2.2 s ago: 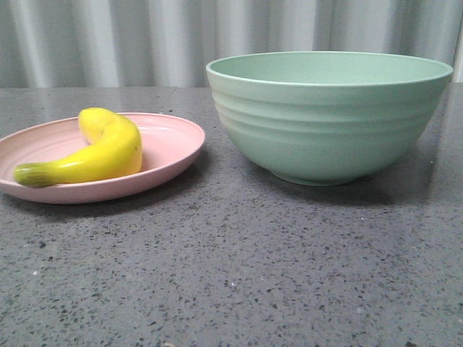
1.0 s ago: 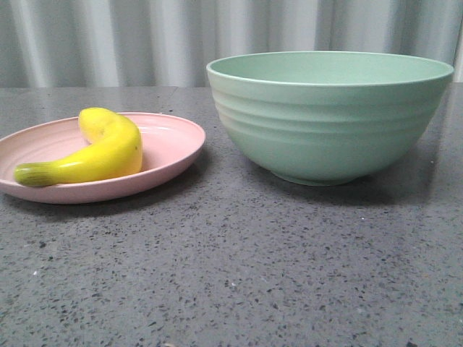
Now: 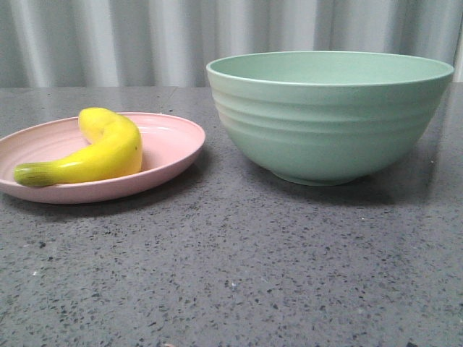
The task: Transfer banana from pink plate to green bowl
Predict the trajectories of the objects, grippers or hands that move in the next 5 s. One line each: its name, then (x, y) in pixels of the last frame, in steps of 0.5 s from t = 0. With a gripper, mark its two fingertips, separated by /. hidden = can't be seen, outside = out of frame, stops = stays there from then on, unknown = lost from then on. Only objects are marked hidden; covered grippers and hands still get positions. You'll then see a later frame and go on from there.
yellow banana: (98, 153) (98, 153) (98, 153) (98, 153) (98, 153) (98, 153) (98, 153) (98, 153) (117, 152) (130, 145) (202, 127)
left black gripper: outside outside outside outside outside outside outside (97, 100)/(72, 107) (159, 161)/(127, 143) (156, 162)/(130, 143) (240, 147)/(210, 126)

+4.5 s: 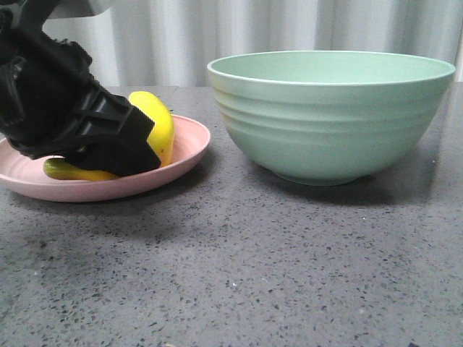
yellow banana: (130, 145) (202, 127) (273, 109) (336, 95) (337, 94) (339, 93) (329, 50) (327, 19) (350, 77) (334, 85) (334, 88)
left black gripper: (156, 162)/(130, 143) (240, 147)/(210, 126) (325, 132)/(290, 109) (398, 120)/(361, 95) (401, 118)/(363, 94) (404, 117)/(365, 93) outside outside outside outside outside

